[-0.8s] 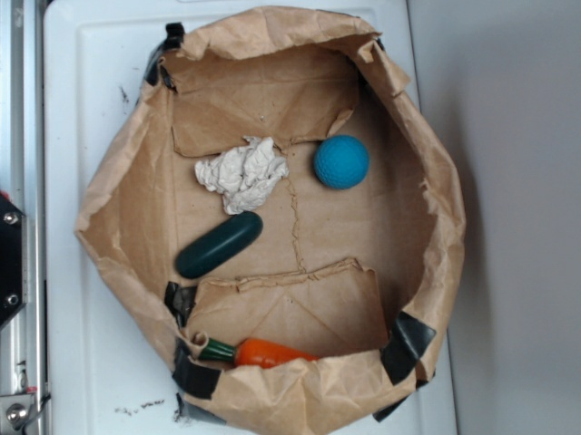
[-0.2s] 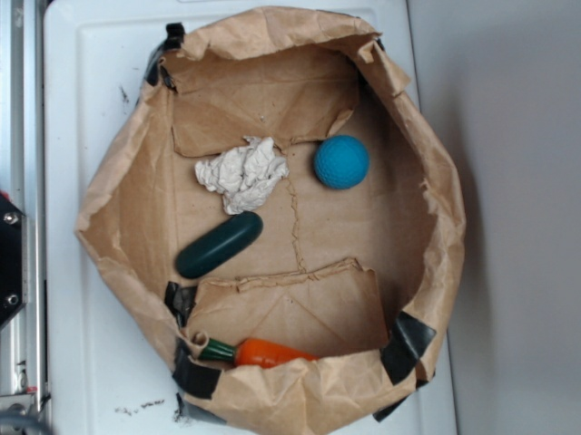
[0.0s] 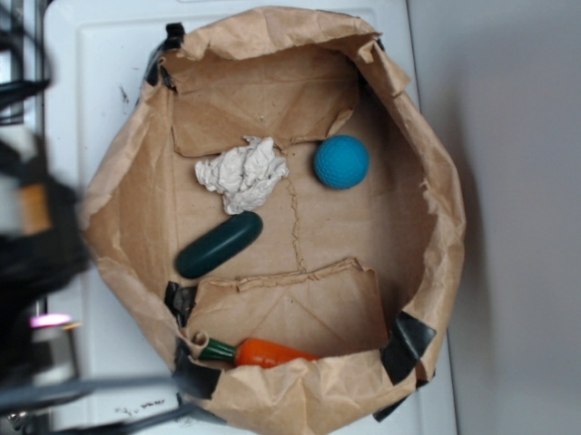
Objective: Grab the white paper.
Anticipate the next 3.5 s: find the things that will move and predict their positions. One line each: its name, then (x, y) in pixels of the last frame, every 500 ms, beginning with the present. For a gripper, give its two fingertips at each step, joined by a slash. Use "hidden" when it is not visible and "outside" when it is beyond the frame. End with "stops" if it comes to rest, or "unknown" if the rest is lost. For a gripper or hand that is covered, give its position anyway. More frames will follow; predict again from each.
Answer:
crumpled white paper: (242, 174) (242, 174) (242, 174) (242, 174) (242, 174) (246, 174) (254, 176) (259, 182)
black robot gripper: outside outside (256, 156)/(313, 237) (235, 155)/(287, 234) (216, 152)/(259, 225) (234, 148)/(271, 211) (250, 154)/(279, 202) (263, 163)/(290, 203)

